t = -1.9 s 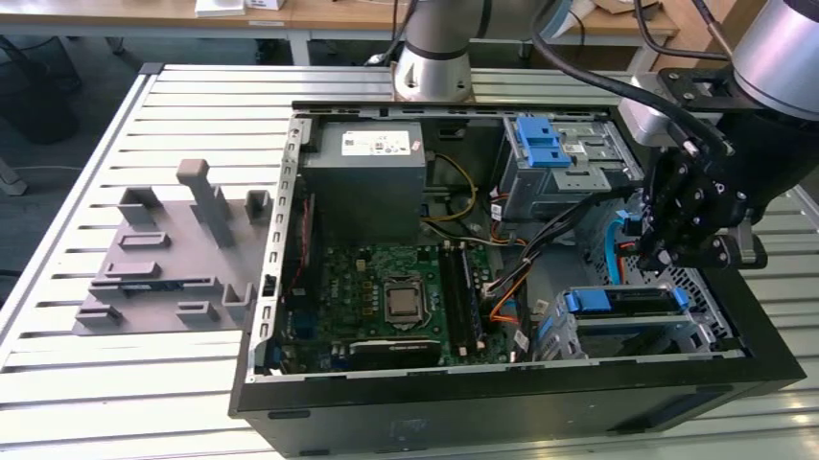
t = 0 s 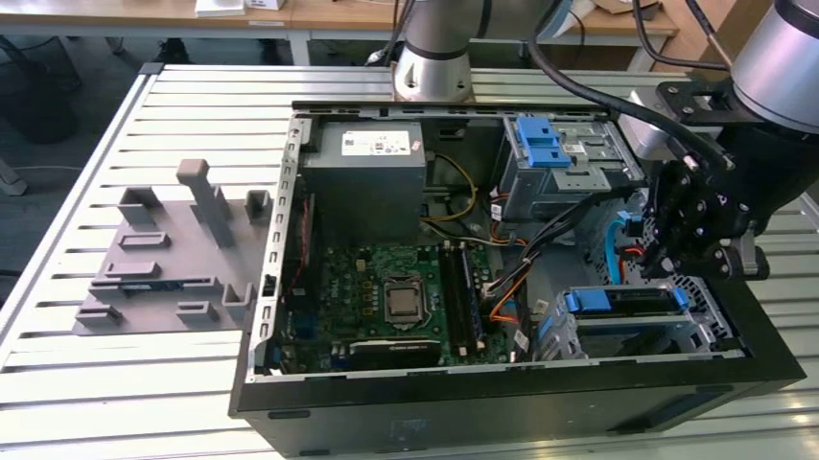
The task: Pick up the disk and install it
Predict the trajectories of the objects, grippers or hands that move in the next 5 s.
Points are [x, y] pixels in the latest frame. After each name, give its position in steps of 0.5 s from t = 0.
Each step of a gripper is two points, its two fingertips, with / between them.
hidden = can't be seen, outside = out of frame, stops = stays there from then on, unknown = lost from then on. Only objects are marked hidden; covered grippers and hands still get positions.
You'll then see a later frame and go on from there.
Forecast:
gripper: [652, 267]/[655, 272] [653, 267]/[655, 273] [653, 269]/[655, 275] [654, 274]/[657, 280] [655, 281]/[658, 287] [654, 282]/[656, 288] stops

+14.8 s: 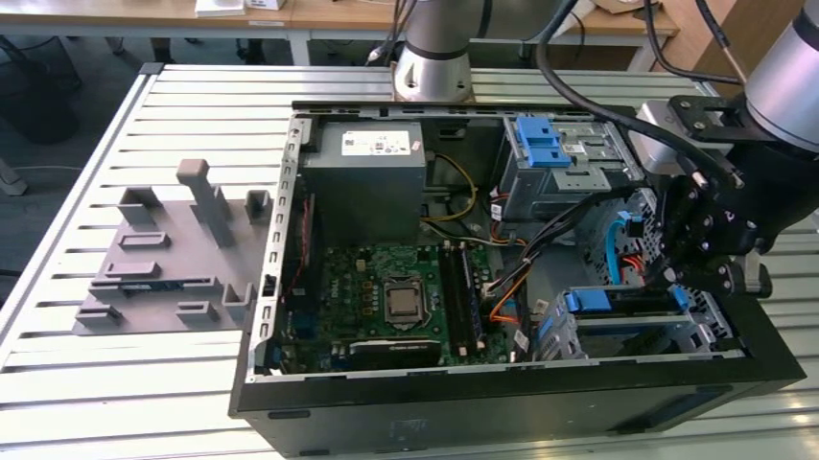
gripper: [657, 281]/[658, 282] [651, 282]/[651, 282] [644, 282]/[644, 282] [636, 282]/[636, 283] [628, 283]/[628, 283] [625, 283]/[625, 283] [627, 280]/[627, 281] [631, 275]/[632, 275] [634, 271]/[634, 271] [636, 268]/[636, 269] [639, 264]/[639, 265]

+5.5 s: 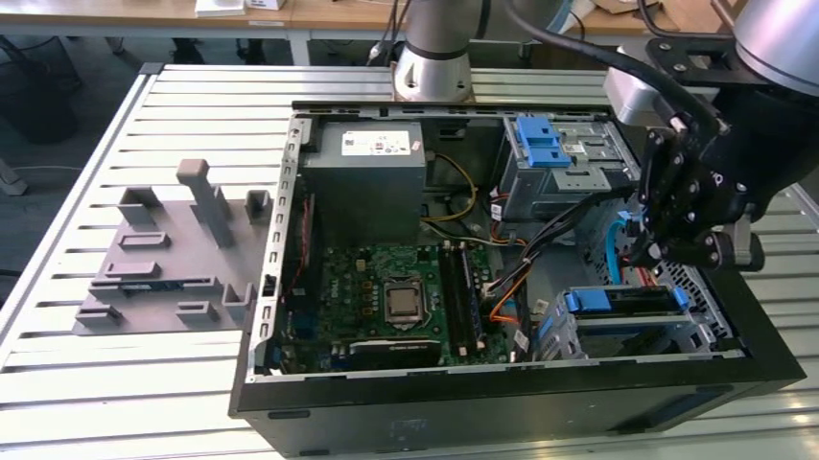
gripper: [641, 260]/[642, 261] [642, 259]/[642, 260] [640, 254]/[640, 255] [640, 242]/[640, 243] [639, 231]/[639, 232] [634, 221]/[635, 222] [632, 216]/[632, 217] [632, 216]/[632, 217] [628, 211]/[631, 218] [626, 210]/[631, 223] [624, 214]/[629, 227]

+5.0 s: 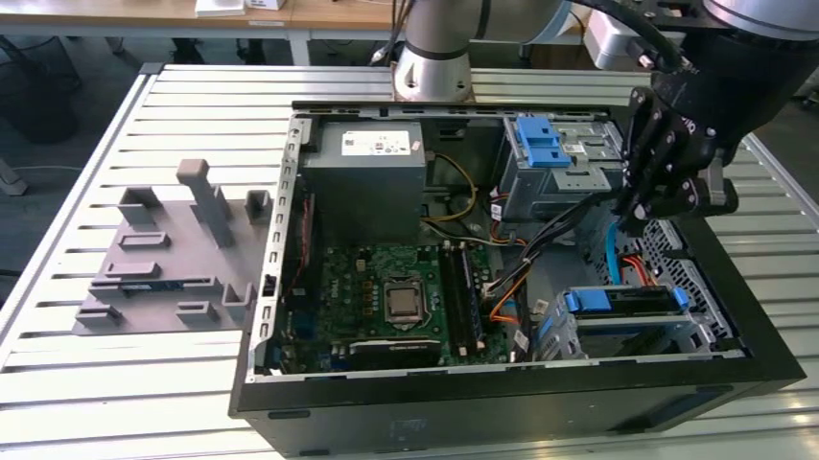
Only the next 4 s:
gripper: [624, 214]/[629, 227] [623, 221]/[628, 234] [623, 228]/[628, 241] [623, 234]/[626, 240] [619, 228]/[621, 234] [617, 224]/[619, 229] [619, 236]/[621, 241] [620, 253]/[622, 259] [620, 266]/[622, 272]

